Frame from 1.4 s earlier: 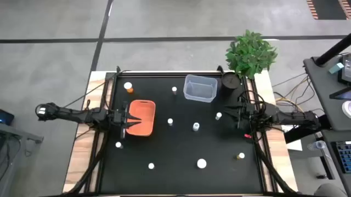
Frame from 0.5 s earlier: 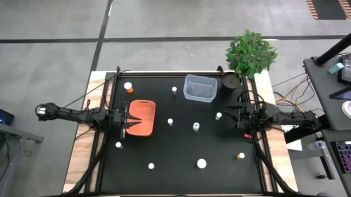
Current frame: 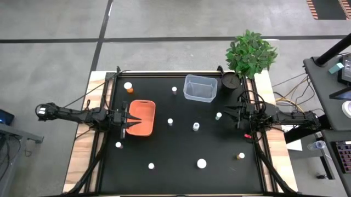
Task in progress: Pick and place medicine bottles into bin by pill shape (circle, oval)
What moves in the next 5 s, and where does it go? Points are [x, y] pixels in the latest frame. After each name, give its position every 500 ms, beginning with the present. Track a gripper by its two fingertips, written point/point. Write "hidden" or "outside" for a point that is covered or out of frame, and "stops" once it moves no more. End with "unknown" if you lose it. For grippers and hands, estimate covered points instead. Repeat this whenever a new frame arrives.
left gripper: [141, 119]/[141, 122] [141, 119]/[141, 122] [141, 119]/[141, 122] [141, 119]/[141, 122] [135, 112]/[134, 114] [131, 107]/[130, 109] [137, 103]/[136, 106] [159, 112]/[158, 114] [170, 117]/[169, 123] [172, 115]/[170, 126] [172, 116]/[170, 127]
right gripper: [224, 106]/[223, 111] [224, 106]/[223, 111] [224, 106]/[223, 111] [224, 106]/[223, 111] [224, 106]/[224, 111] [227, 103]/[226, 107] [235, 96]/[234, 100] [233, 93]/[232, 98] [230, 93]/[229, 97] stops

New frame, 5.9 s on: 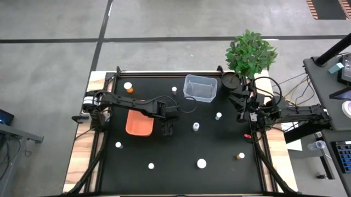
left gripper: [171, 120]/[170, 124] [158, 112]/[158, 117] [143, 105]/[144, 110] [139, 105]/[141, 109] [139, 108]/[140, 112] [144, 107]/[145, 114] [150, 105]/[150, 115] [155, 105]/[154, 116] stops
right gripper: [229, 92]/[228, 97] [229, 92]/[228, 97] [229, 92]/[228, 97] [229, 92]/[228, 97] [229, 92]/[228, 97] [224, 95]/[223, 100] [219, 97]/[218, 103] [211, 102]/[211, 108] [197, 116]/[198, 123] [204, 116]/[206, 124] [214, 113]/[216, 122]

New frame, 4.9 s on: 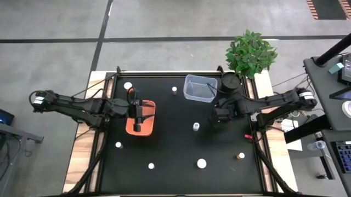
right gripper: [213, 113]/[216, 123] [216, 111]/[218, 121] [217, 112]/[219, 120] [218, 113]/[219, 118] [214, 111]/[215, 116] [198, 106]/[198, 111] [190, 92]/[189, 97] [192, 80]/[190, 85] stops

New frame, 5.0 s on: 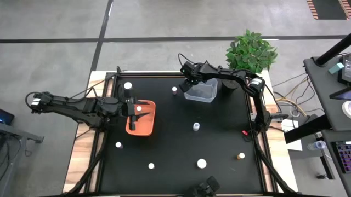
left gripper: [150, 104]/[150, 113] [150, 104]/[150, 113] [150, 104]/[150, 113] [150, 104]/[151, 112] [147, 99]/[149, 106] [142, 92]/[147, 99] [137, 85]/[144, 91] [130, 84]/[139, 88] [124, 83]/[135, 86] stops
right gripper: [191, 79]/[188, 86] [191, 78]/[188, 85] [186, 88]/[185, 95] [190, 105]/[191, 114] [197, 109]/[198, 119] [204, 107]/[204, 117] [211, 106]/[210, 116] stops

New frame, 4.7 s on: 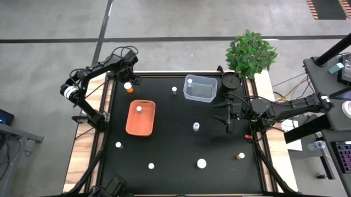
large orange medicine bottle: [129, 88] [129, 88] [129, 88] [129, 88] [128, 88] [128, 88] hidden [145, 124] [146, 122] stops
left gripper: [123, 84]/[134, 86] [123, 85]/[134, 87] [124, 86]/[133, 88] [124, 87]/[133, 89] [124, 87]/[133, 90] [124, 87]/[132, 90] [136, 105]/[141, 111] [143, 116]/[144, 123] [146, 118]/[145, 126] stops

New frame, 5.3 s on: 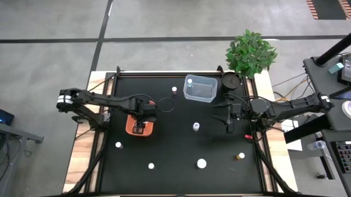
left gripper: [147, 118]/[145, 125] [147, 116]/[145, 126] [148, 115]/[146, 126] [148, 114]/[146, 125] [150, 108]/[149, 122] [153, 100]/[154, 117] [149, 95]/[156, 111] [148, 94]/[156, 110] [147, 93]/[156, 109] [145, 92]/[156, 107] [144, 92]/[156, 107]
right gripper: [211, 106]/[211, 115] [211, 106]/[211, 115] [211, 106]/[211, 115] [211, 106]/[211, 115] [210, 106]/[210, 115] [209, 106]/[209, 115] [196, 107]/[195, 117] [190, 113]/[191, 122] [200, 127]/[203, 136] [218, 140]/[224, 148] [234, 146]/[241, 152]

